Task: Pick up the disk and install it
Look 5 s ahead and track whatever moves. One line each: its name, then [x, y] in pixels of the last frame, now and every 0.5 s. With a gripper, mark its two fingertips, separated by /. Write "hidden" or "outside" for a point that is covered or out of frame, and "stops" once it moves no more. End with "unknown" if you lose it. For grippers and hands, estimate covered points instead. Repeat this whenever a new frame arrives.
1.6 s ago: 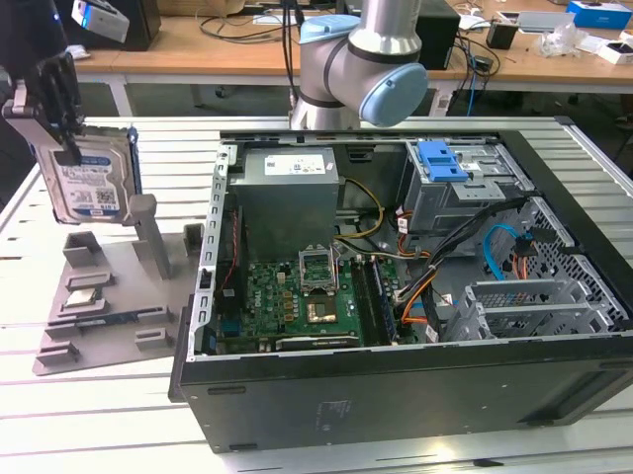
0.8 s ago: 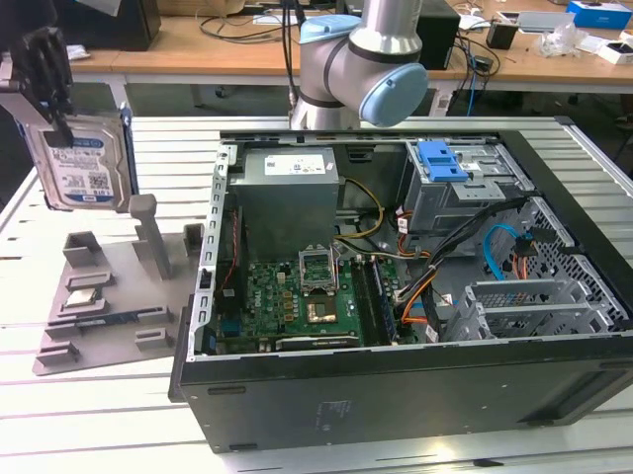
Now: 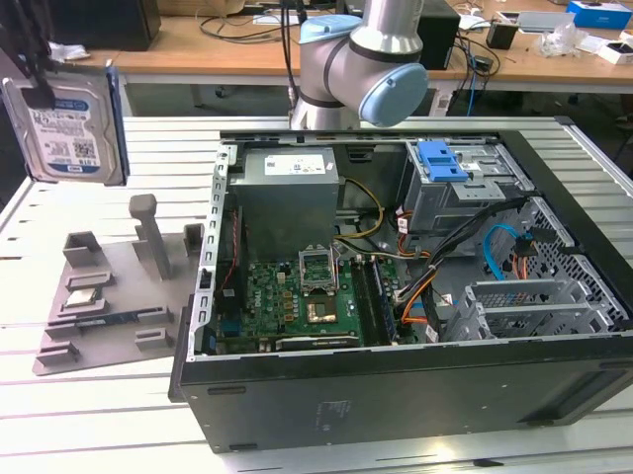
hard disk in blue caddy: [67, 126] [63, 108] [59, 90] [55, 72] [50, 54] [67, 53] [91, 53] [120, 53] [147, 52] [174, 52] [201, 51]
gripper: [51, 88]/[45, 102] [40, 61]/[32, 74] [17, 5]/[7, 16] outside/[3, 8] outside/[23, 8] outside/[48, 9] outside/[74, 10] outside/[107, 11] [138, 1]/[134, 12] [166, 2]/[163, 13] [194, 3]/[193, 14]

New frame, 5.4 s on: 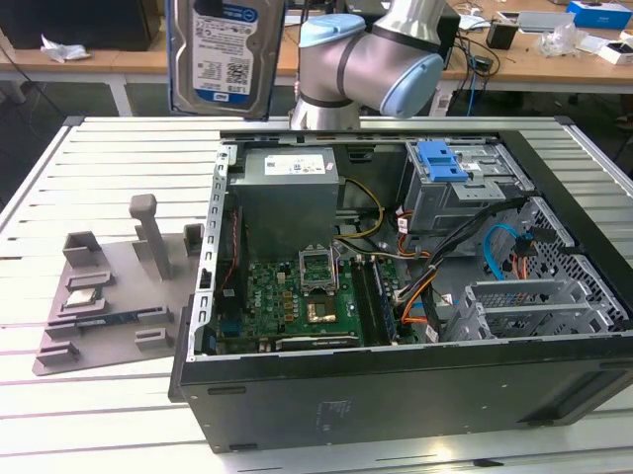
hard disk in blue caddy: [226, 51] [263, 51] [298, 52] [334, 52] [356, 51] [360, 49] [361, 51] [362, 53] [365, 59] [367, 67] [371, 76]
gripper: [220, 4]/[220, 15] [248, 5]/[249, 16] [292, 7]/[295, 18] [332, 9]/[337, 20] [356, 9]/[362, 20] [357, 7]/[362, 19] [358, 7]/[362, 19] [359, 11]/[364, 23] [361, 16]/[366, 28] [364, 23]/[369, 36] [369, 33]/[374, 47]

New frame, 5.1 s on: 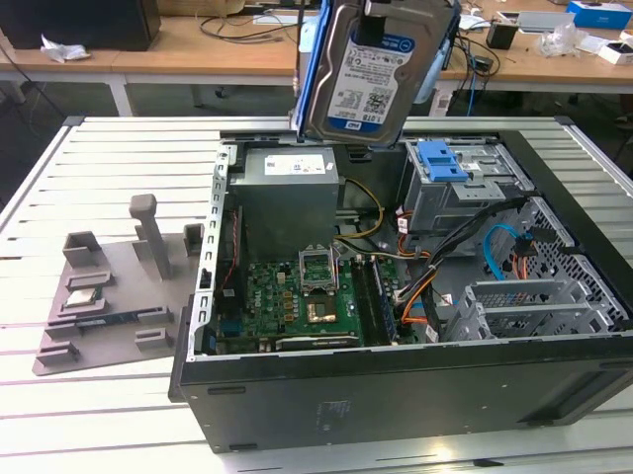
hard disk in blue caddy: [372, 78] [377, 87] [383, 98] [388, 108] [395, 121] [405, 139] [417, 161] [442, 175] [486, 179] [526, 184] [569, 191]
gripper: [369, 35]/[375, 50] [374, 45]/[380, 61] [379, 58]/[385, 75] [384, 70]/[391, 88] [390, 85]/[398, 106] [400, 107]/[408, 131] [408, 128]/[418, 154] [431, 145]/[443, 174] [479, 148]/[495, 177] [521, 153]/[539, 182] [562, 160]/[581, 188]

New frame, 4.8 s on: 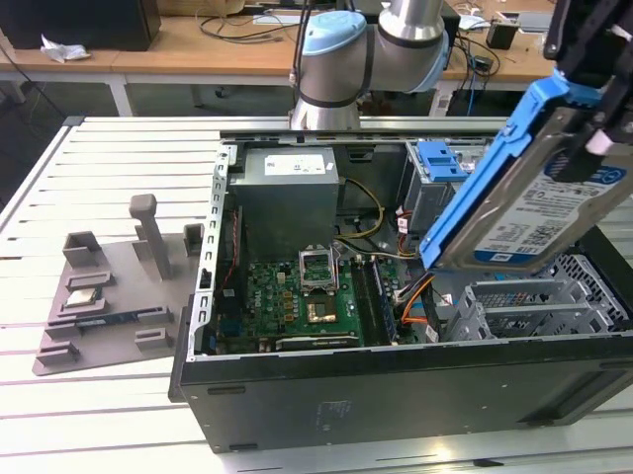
hard disk in blue caddy: [557, 188] [588, 195] [614, 199] [631, 198] [631, 198] [631, 201] [631, 208] [630, 213] [626, 217] [621, 222] [614, 224]
gripper: [551, 158]/[570, 186] [581, 168]/[601, 195] [605, 174]/[626, 201] [622, 175]/outside outside outside outside outside [625, 198]/outside [607, 198]/[626, 224] [595, 198]/[613, 224]

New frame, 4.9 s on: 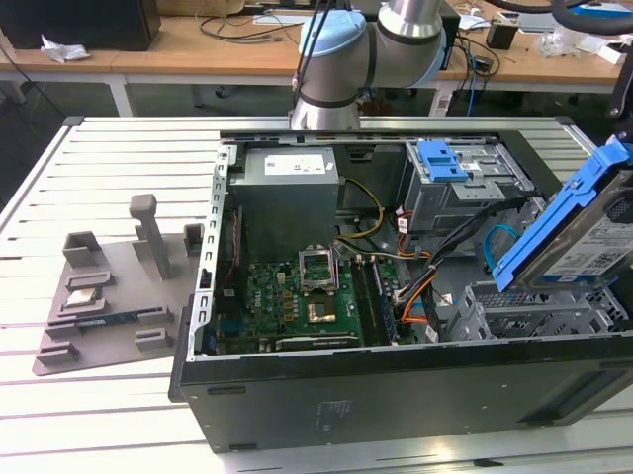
hard disk in blue caddy: [615, 224] [610, 225] [609, 225] [607, 227] [601, 232] [589, 234] [581, 236] [580, 238] [574, 245] [568, 252] [558, 263]
gripper: [597, 198]/[615, 224] [592, 199]/[610, 225] [592, 199]/[610, 225] [591, 199]/[609, 226] [586, 206]/[603, 232] [576, 205]/[593, 230] [572, 212]/[588, 237] [573, 213]/[589, 238] [568, 219]/[584, 244] [561, 230]/[575, 254] [552, 241]/[566, 266]

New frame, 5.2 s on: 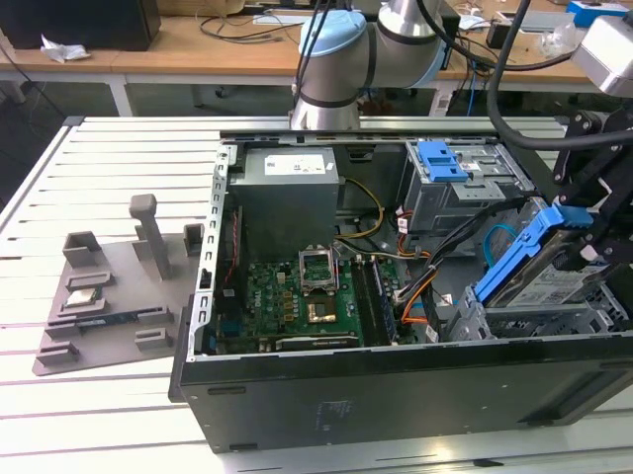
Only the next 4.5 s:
hard disk in blue caddy: [554, 268] [526, 297] [509, 314] stops
gripper: [550, 245]/[563, 269] [548, 241]/[565, 272] [551, 248]/[561, 266] [555, 257]/[556, 258] [555, 257]/[555, 258] [560, 249]/[560, 249] [551, 235]/[552, 236] [544, 225]/[544, 225] stops

